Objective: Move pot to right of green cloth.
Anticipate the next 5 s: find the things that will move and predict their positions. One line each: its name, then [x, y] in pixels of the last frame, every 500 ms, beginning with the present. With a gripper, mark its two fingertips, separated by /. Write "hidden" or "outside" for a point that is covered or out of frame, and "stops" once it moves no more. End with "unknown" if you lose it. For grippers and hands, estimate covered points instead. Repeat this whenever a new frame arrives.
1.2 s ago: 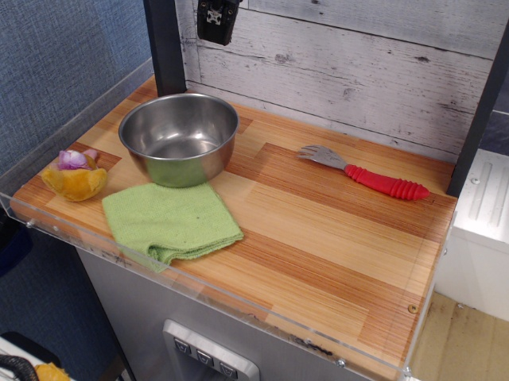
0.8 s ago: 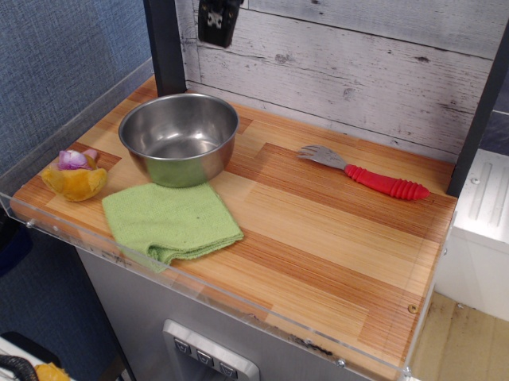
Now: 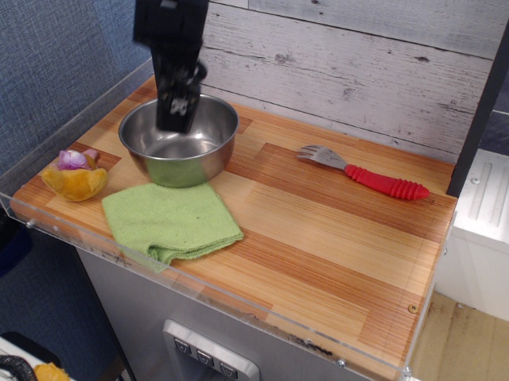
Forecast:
silver metal pot: [179, 141] [179, 141] [179, 141] [179, 141] [174, 131] [168, 120] [162, 108] [180, 72] [229, 57] [302, 98] [316, 168]
black robot gripper: [173, 131]/[180, 119] [163, 160]/[171, 145] [157, 170]/[165, 153] [157, 183]/[165, 163] [154, 177]/[163, 160] [149, 166]/[161, 153] [144, 155]/[158, 147] [154, 128]/[173, 119] [183, 129]/[208, 116] [223, 185]/[258, 169] [227, 259]/[267, 238]

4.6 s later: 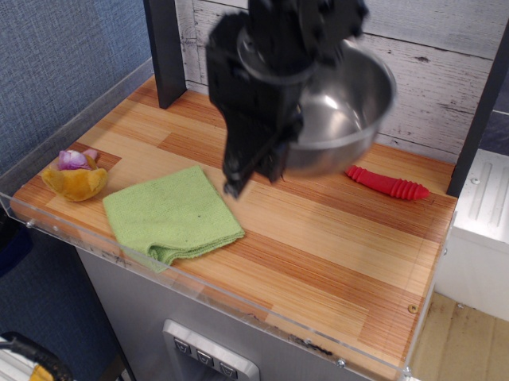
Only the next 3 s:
silver metal pot: [317, 106] [316, 183] [328, 217] [343, 236] [345, 239] [340, 238] [340, 238]
black robot gripper: [231, 196]/[268, 179] [226, 275]/[267, 252] [245, 307]/[284, 283] [266, 325]/[302, 301] [270, 329]/[303, 311] [262, 312]/[289, 307] [244, 280]/[268, 283]

